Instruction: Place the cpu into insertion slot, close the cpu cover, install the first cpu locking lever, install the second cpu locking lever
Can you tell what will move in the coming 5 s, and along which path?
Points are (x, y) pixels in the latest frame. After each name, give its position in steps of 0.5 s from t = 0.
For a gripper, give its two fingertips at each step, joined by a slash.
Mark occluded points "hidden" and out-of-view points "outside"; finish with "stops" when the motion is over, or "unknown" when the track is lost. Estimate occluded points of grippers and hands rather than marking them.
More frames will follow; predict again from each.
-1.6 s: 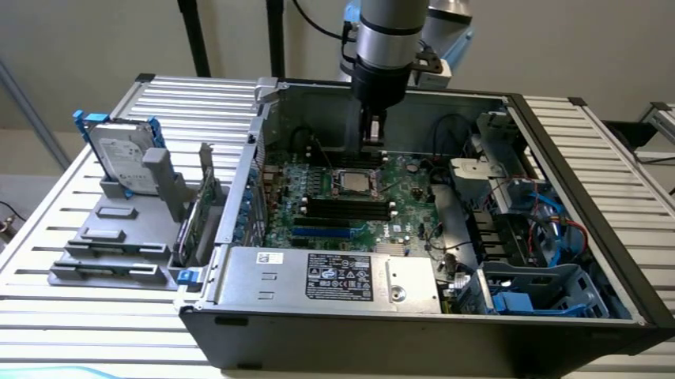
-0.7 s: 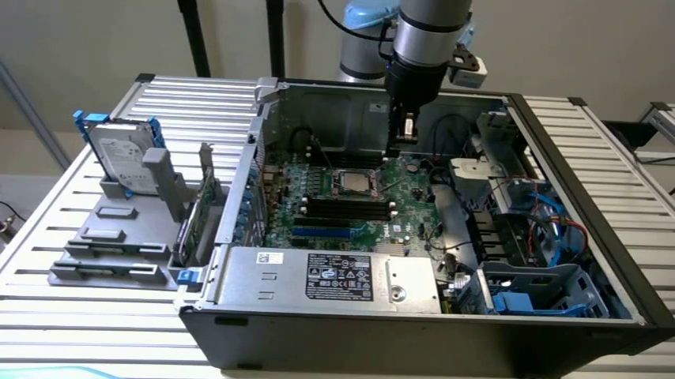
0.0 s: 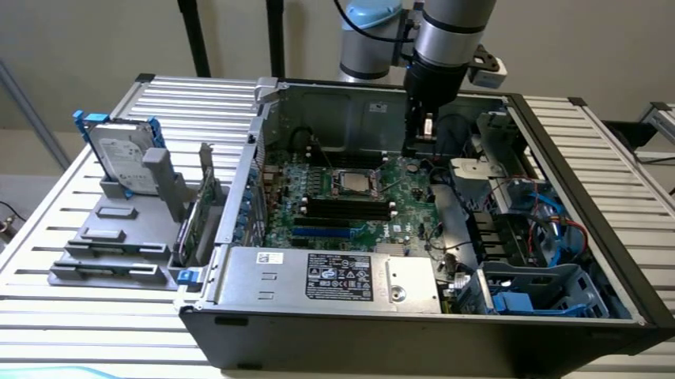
metal cpu locking lever: (393, 184) (393, 184) (393, 184) (393, 184) (393, 184) (389, 181) (384, 178) (379, 174) (373, 172) (367, 174) (364, 176)
gripper: (408, 157)/(408, 157) (417, 160)/(417, 160) (417, 165)/(417, 164) (416, 169)/(416, 169) (415, 173)/(415, 173) (410, 174)/(410, 174) (404, 174)/(404, 173) (397, 173)/(397, 173) (387, 173)/(387, 173) (376, 172)/(376, 172) (368, 173)/(368, 172)

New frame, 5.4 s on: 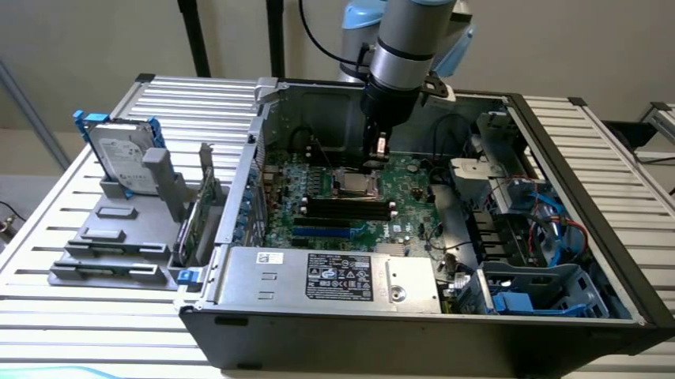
metal cpu locking lever: (362, 178) (361, 178) (360, 179) (359, 179) (359, 180) (358, 181) (357, 183) (356, 185) (356, 188) stops
gripper: (364, 174)/(364, 174) (360, 176)/(360, 176) (357, 176)/(357, 175) (353, 176)/(353, 175) (342, 174)/(342, 174) (338, 173)/(338, 173) (337, 174)/(337, 173) (336, 177)/(336, 176) (336, 180)/(336, 180) stops

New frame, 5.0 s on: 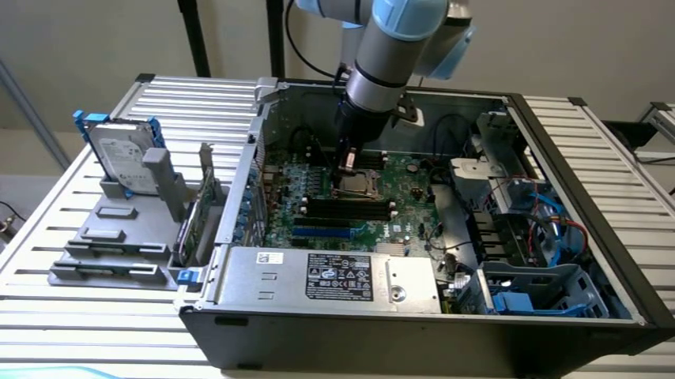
gripper: (333, 183)/(333, 183) (333, 184)/(333, 184) (333, 182)/(333, 182) (332, 178)/(332, 178) (326, 179)/(326, 179) (323, 179)/(323, 179) (323, 179)/(323, 179) (323, 179)/(323, 179) (323, 179)/(323, 179) (320, 178)/(320, 178) (318, 177)/(318, 176)

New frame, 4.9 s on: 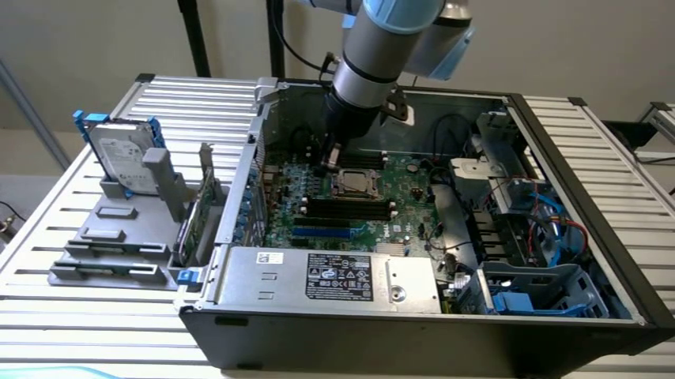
gripper: (318, 177)/(318, 177) (318, 174)/(318, 174) (317, 171)/(317, 171) (315, 170)/(316, 170) (313, 169)/(313, 169) (310, 168)/(310, 168) (307, 165)/(307, 165) (307, 163)/(308, 162) (309, 161)/(309, 161) stops

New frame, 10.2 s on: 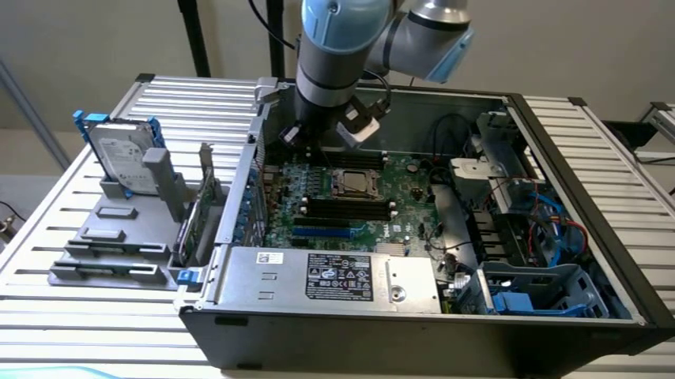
metal cpu locking lever: (324, 154) (324, 154) (325, 153) (329, 153) (340, 154) (346, 156) stops
gripper: (309, 146)/(309, 146) (311, 145)/(311, 144) (313, 144)/(313, 143) (317, 143)/(318, 143) (328, 143)/(328, 143) (340, 144)/(340, 143) (341, 144)/(341, 143) (341, 146)/(341, 146) stops

